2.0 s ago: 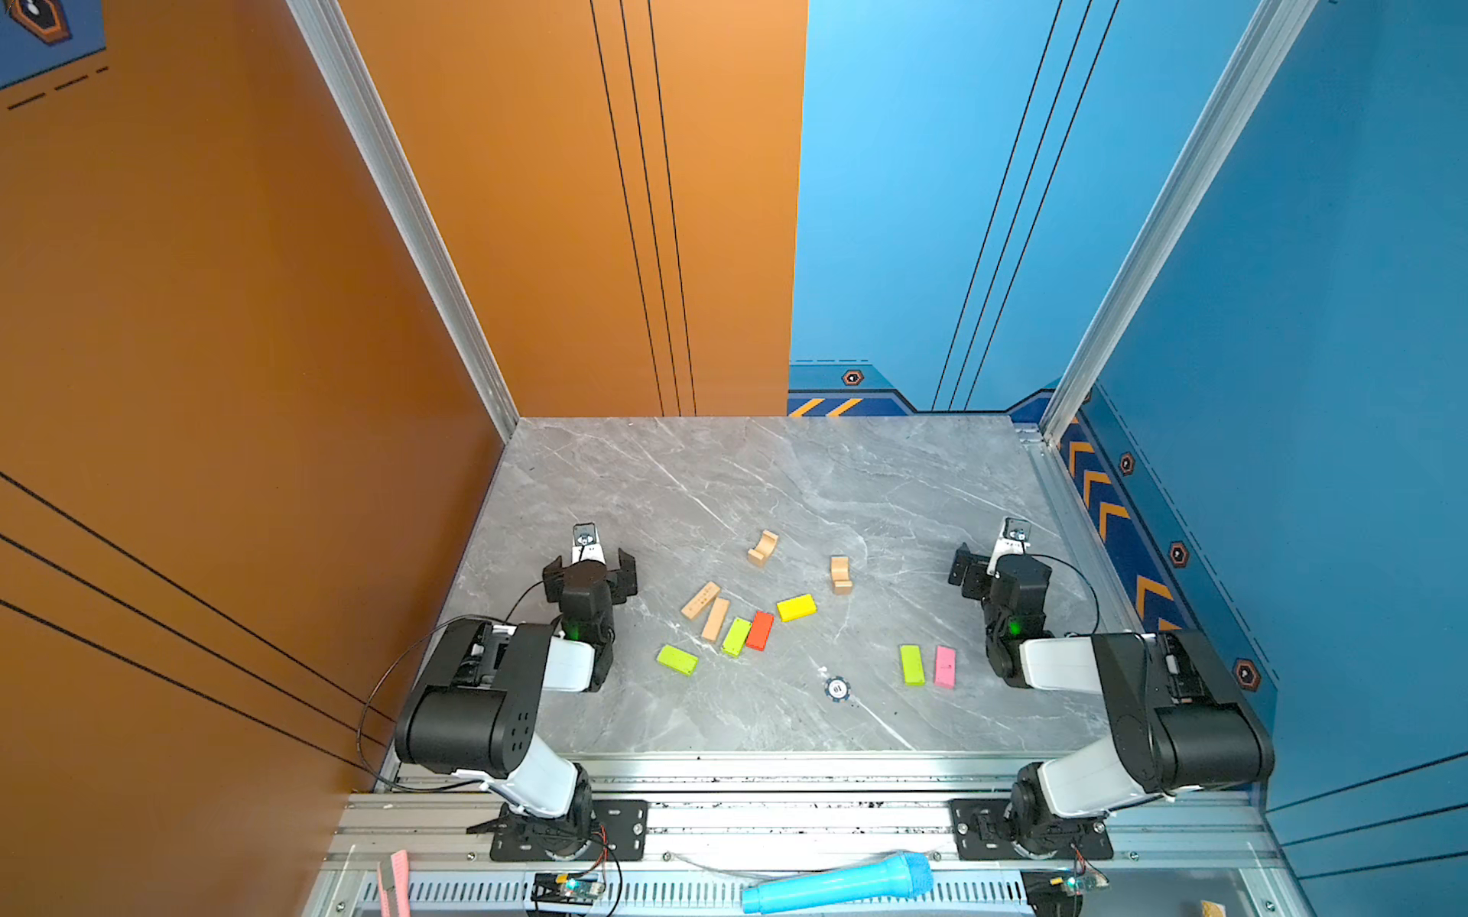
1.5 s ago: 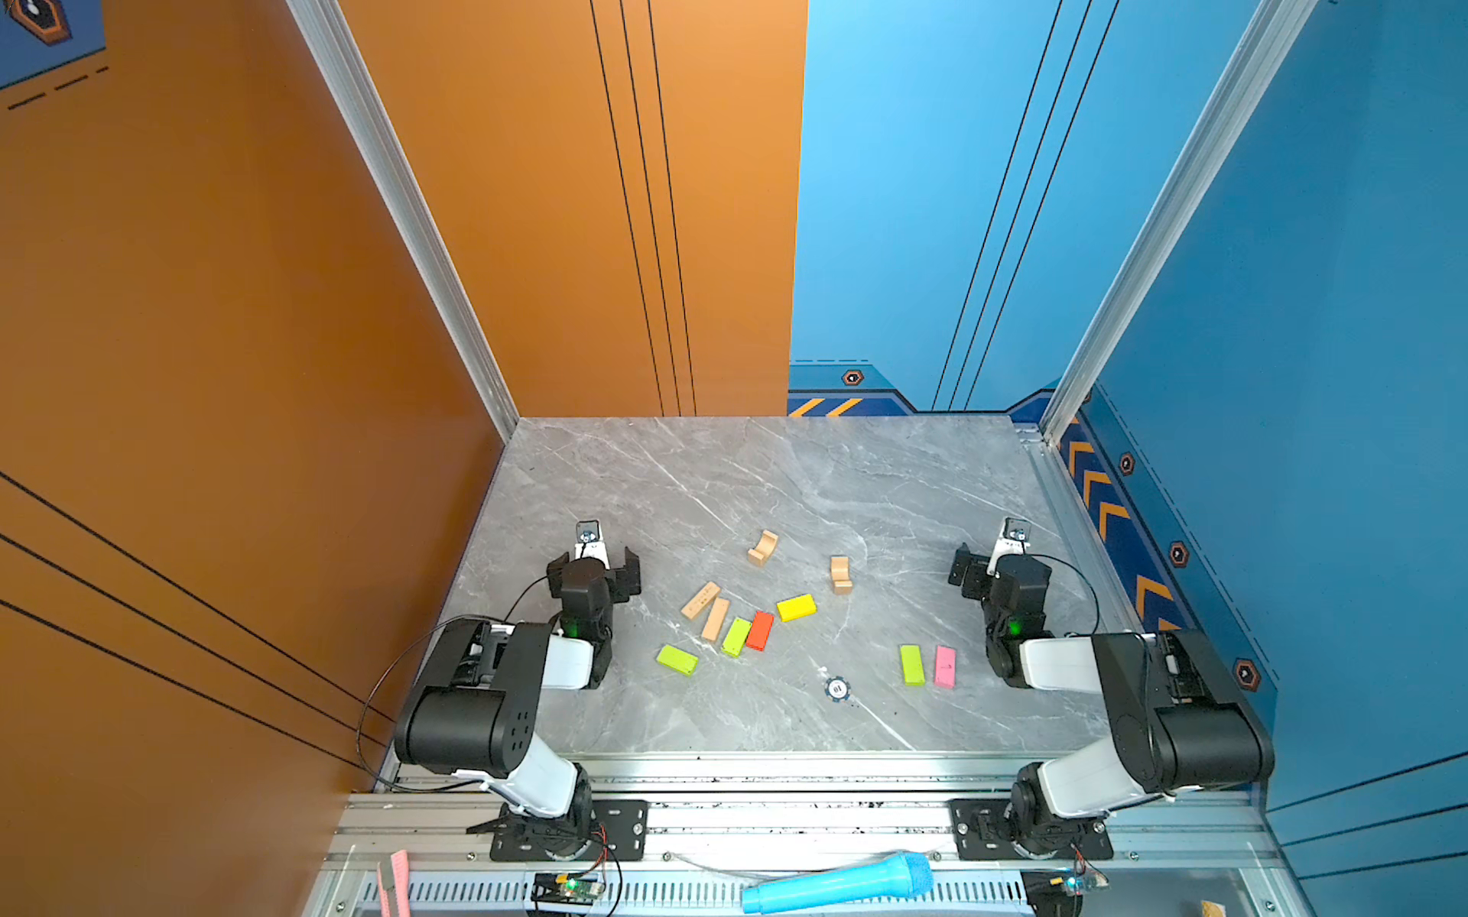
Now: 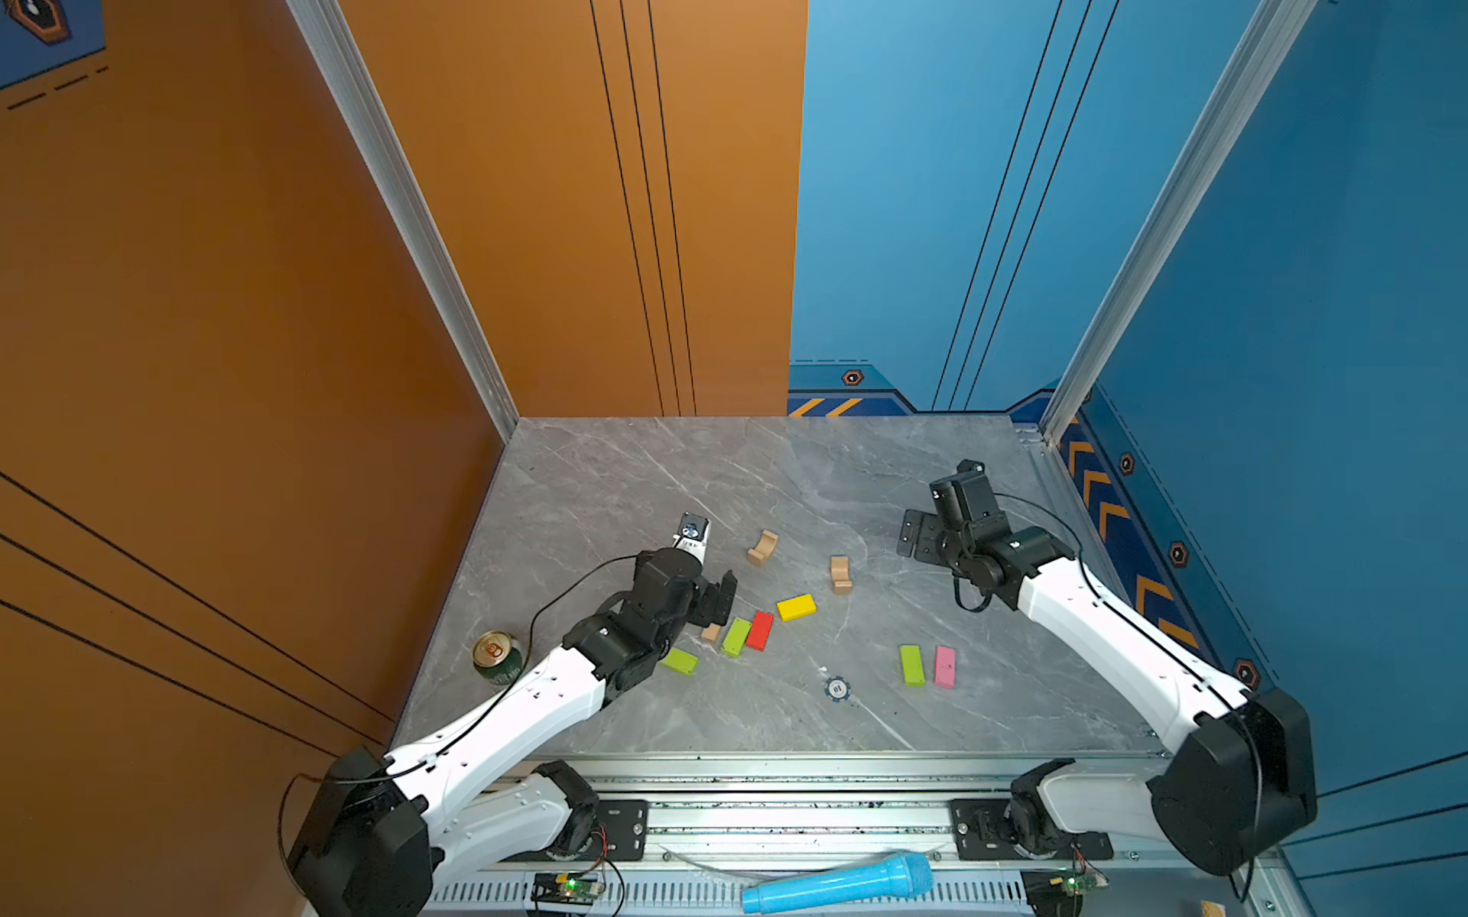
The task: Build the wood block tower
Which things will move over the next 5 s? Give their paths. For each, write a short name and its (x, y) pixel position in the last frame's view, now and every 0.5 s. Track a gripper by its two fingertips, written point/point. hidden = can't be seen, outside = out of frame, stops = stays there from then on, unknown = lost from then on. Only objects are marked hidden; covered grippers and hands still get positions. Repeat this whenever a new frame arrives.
robot's left gripper: (672, 557)/(730, 576) (722, 554)/(769, 576) (740, 547)/(784, 566) (740, 539)/(783, 556) (743, 548)/(779, 563) (751, 549)/(770, 556) (743, 550)/(759, 553) (747, 553)/(763, 555) (755, 553)/(771, 555) (756, 554)/(788, 556) (753, 550)/(788, 554)
robot's right gripper: (908, 529)/(968, 542) (919, 551)/(981, 566) (924, 560)/(987, 573) (937, 565)/(1001, 581) (937, 566)/(1001, 582) (938, 566)/(1002, 582) (946, 570)/(1010, 586) (948, 577)/(1013, 594) (951, 578)/(1015, 596) (954, 581)/(1018, 598) (957, 587)/(1022, 605)

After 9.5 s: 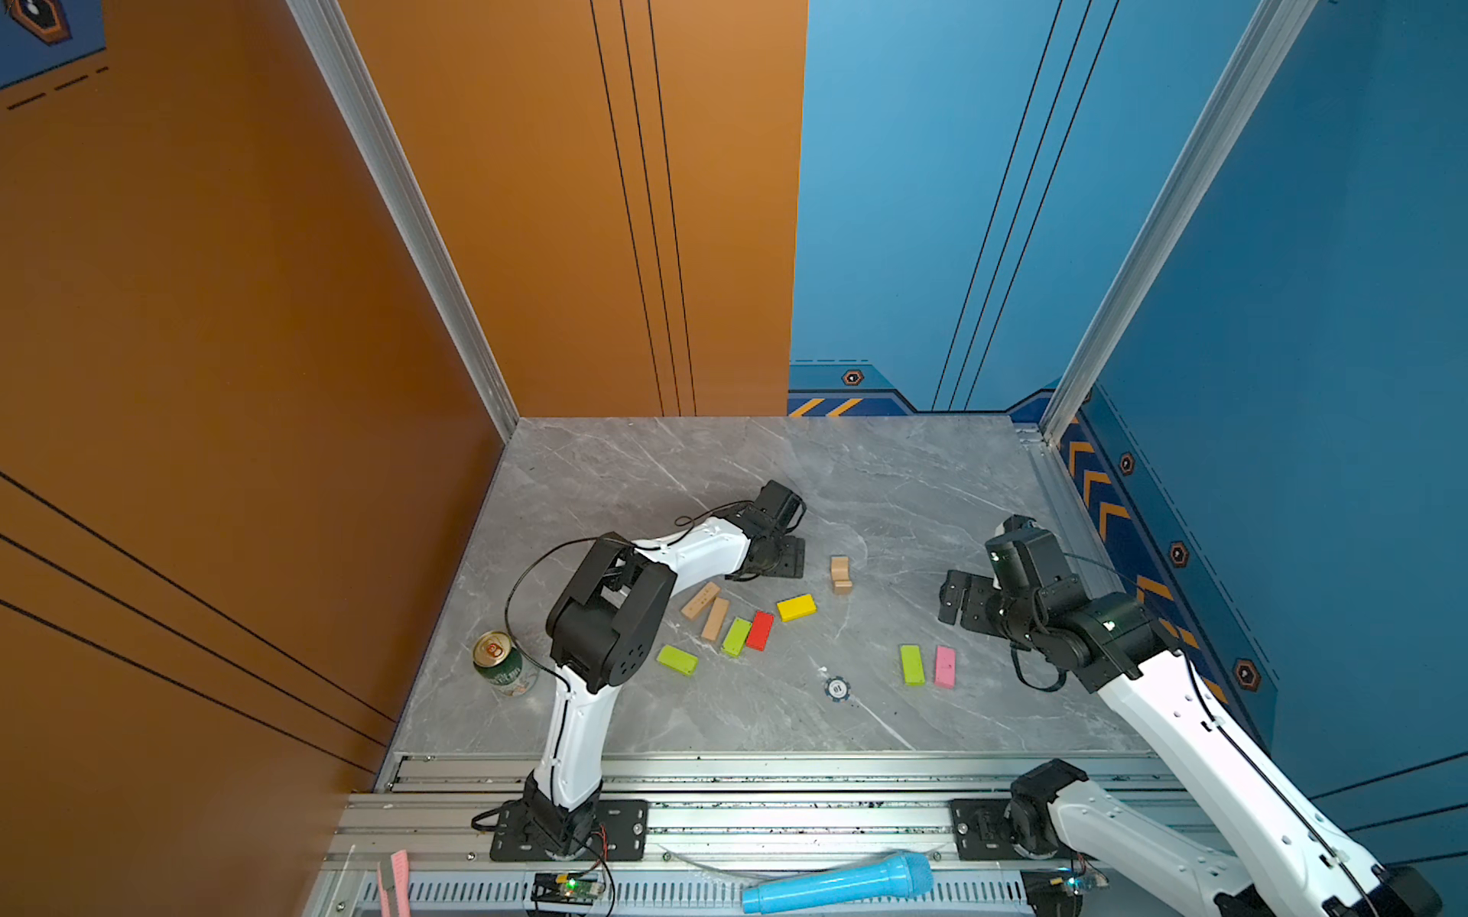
wooden arch block: (840, 573) (840, 573) (840, 573) (840, 573) (840, 573) (840, 573) (830, 567) (815, 558) (801, 550) (793, 549) (789, 548)
robot's left gripper: (758, 560)/(800, 563) (759, 561)/(801, 564) (759, 526)/(813, 531) (696, 555)/(757, 569) (648, 601)/(709, 612) (654, 610)/(715, 621) (657, 607)/(719, 620) (653, 605)/(715, 616) stops
robot's right gripper: (942, 592)/(1008, 607) (943, 592)/(1010, 607) (934, 592)/(1000, 605) (871, 578)/(921, 579) (831, 572)/(866, 571) (827, 577)/(851, 576) (830, 571)/(846, 571) (812, 556)/(827, 556) (791, 550)/(806, 550) (781, 547)/(796, 547) (779, 548)/(799, 549)

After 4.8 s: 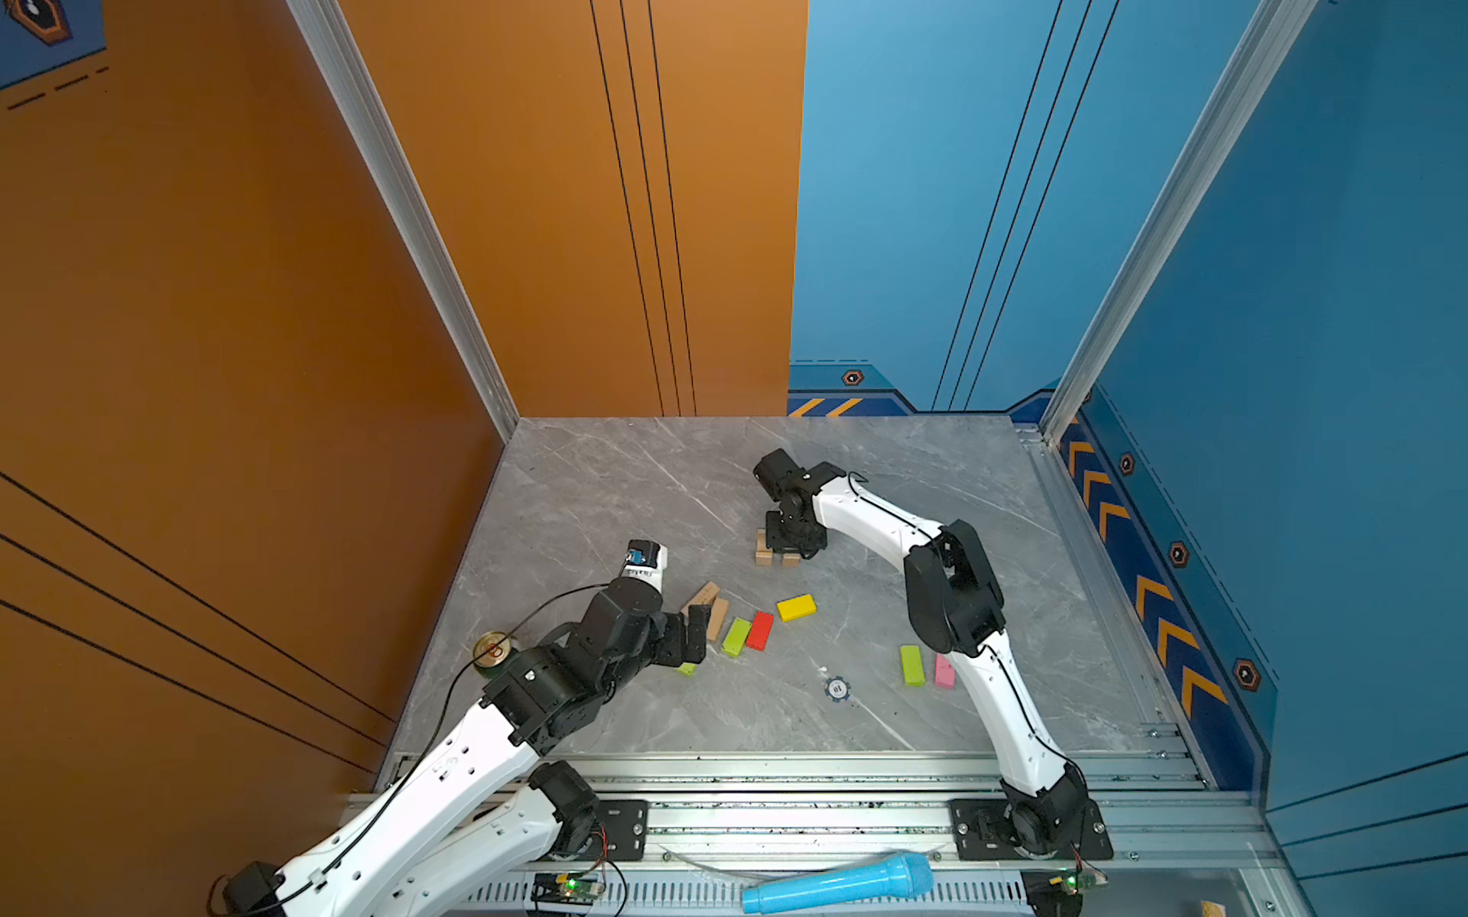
robot's right gripper: (781, 548)/(796, 548) (777, 548)/(801, 548) (777, 546)/(804, 547) (765, 528)/(813, 532) (757, 539)/(808, 545) (757, 541)/(807, 546) (754, 543)/(802, 549) (752, 544)/(799, 550) (758, 548)/(797, 552) (753, 547)/(802, 551) (759, 515)/(815, 517)

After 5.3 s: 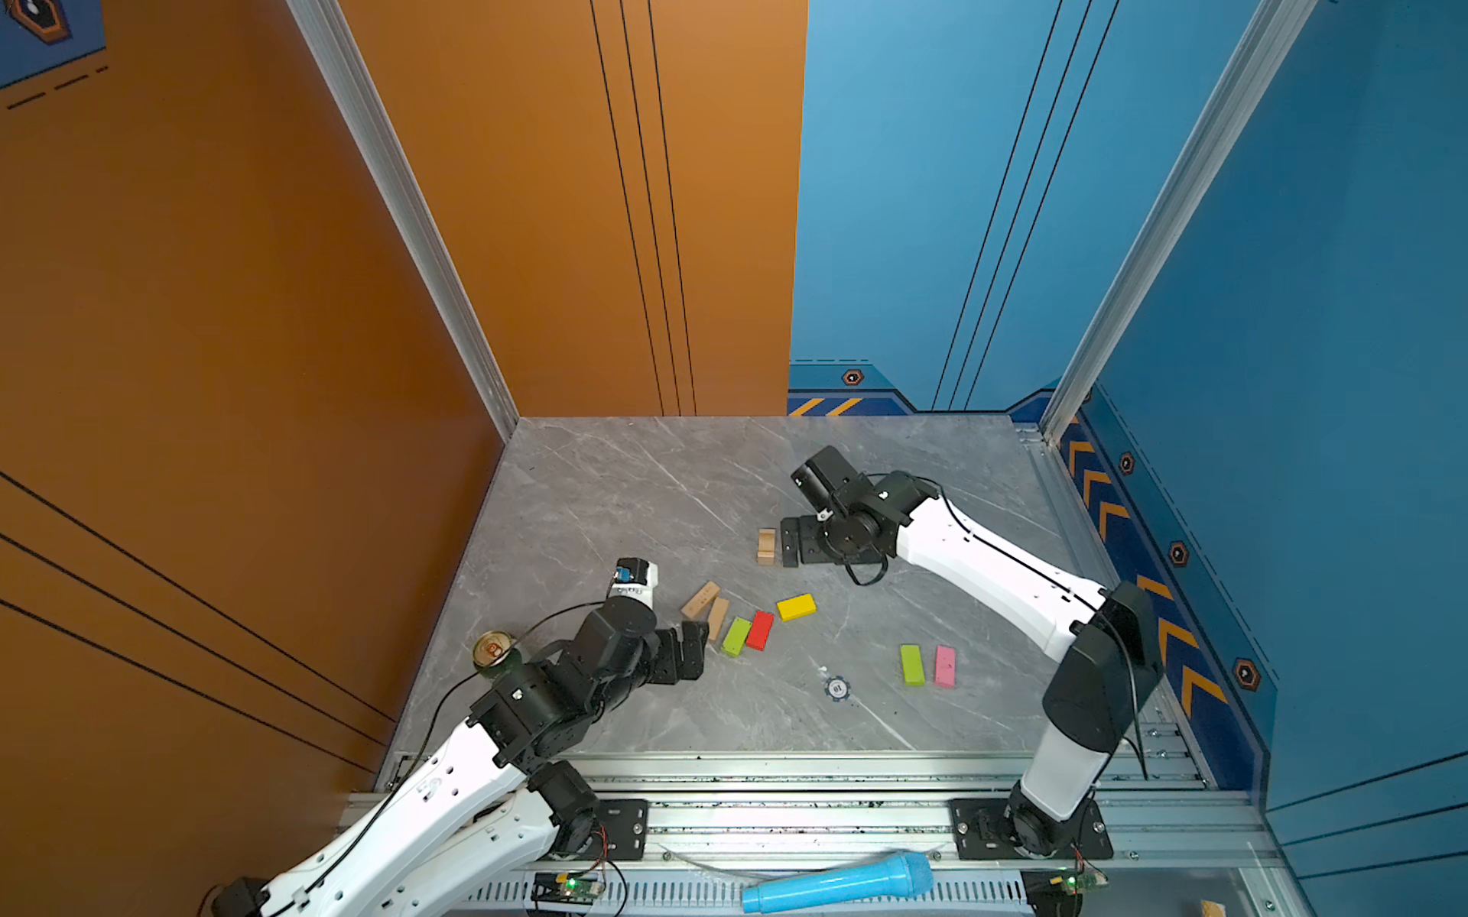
robot's left gripper: (648, 628)/(709, 631) (669, 654)/(731, 664) (671, 634)/(730, 632) (667, 616)/(723, 608) (641, 627)/(698, 614) (628, 620)/(684, 603) (622, 618)/(677, 598) (618, 632)/(673, 611) (617, 667)/(672, 646) stops
robot's right gripper: (789, 554)/(848, 551) (839, 592)/(901, 590) (860, 590)/(921, 593) (826, 558)/(884, 559) (782, 555)/(836, 552) (748, 545)/(800, 544) (751, 546)/(802, 546) (727, 535)/(780, 523) (691, 592)/(738, 567) (679, 603)/(726, 585) (680, 602)/(719, 594)

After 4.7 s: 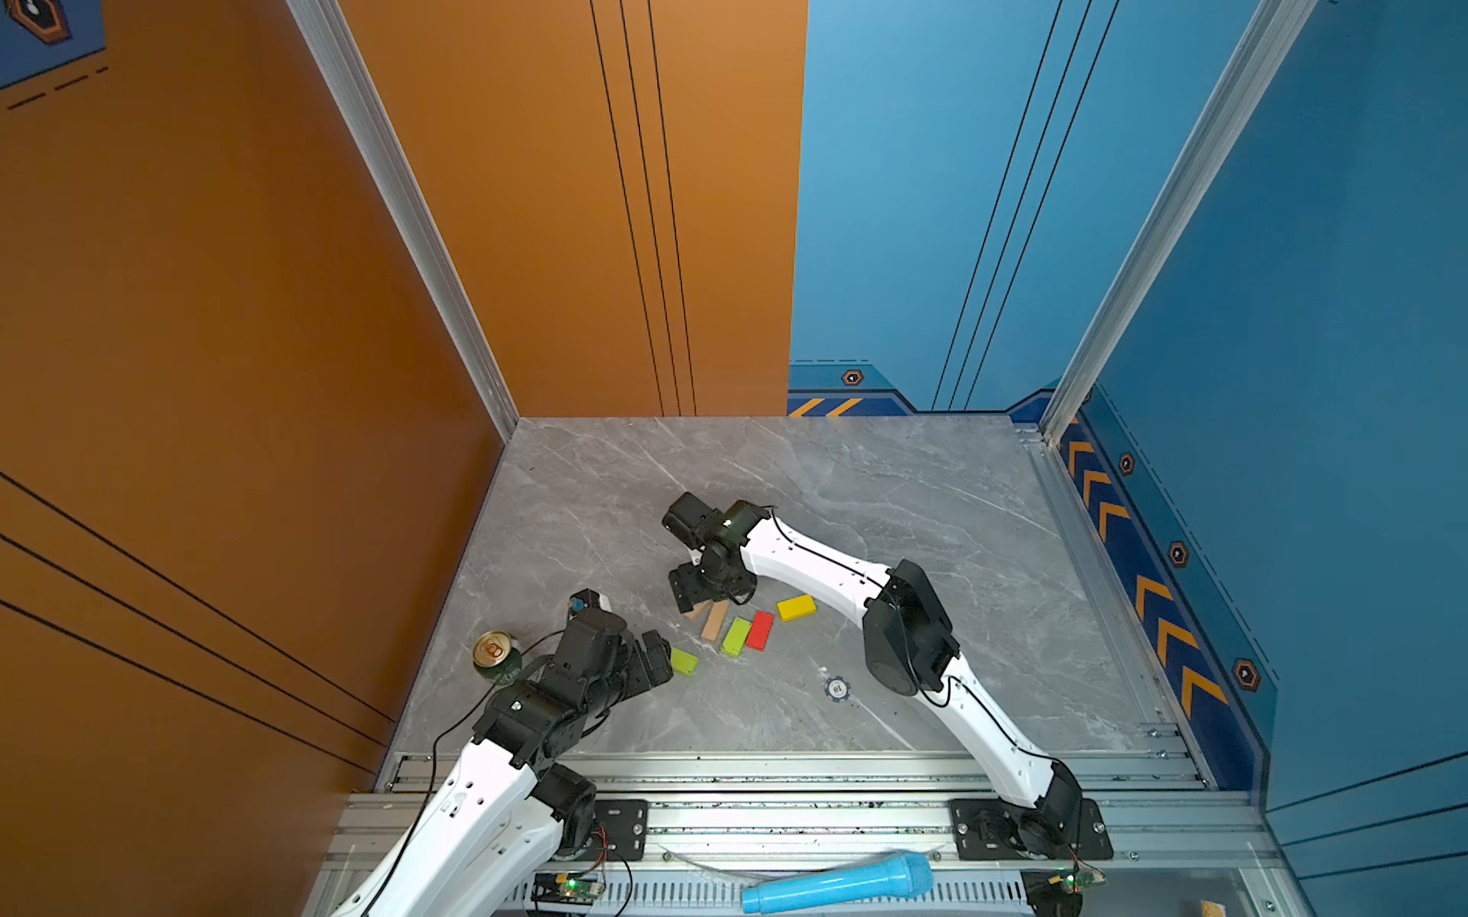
robot's left gripper: (614, 671)/(669, 649) (614, 670)/(670, 649) (614, 667)/(669, 646) (615, 667)/(670, 646) (615, 668)/(671, 647) (617, 665)/(672, 644) (626, 652)/(681, 633) (635, 643)/(689, 626) stops
robot's right gripper: (682, 604)/(724, 592) (678, 602)/(715, 595) (690, 599)/(709, 595) (699, 591)/(715, 588) (702, 596)/(723, 591) (710, 589)/(723, 586) (736, 531)/(750, 530) (747, 532)/(761, 532) (761, 536)/(775, 536) stops

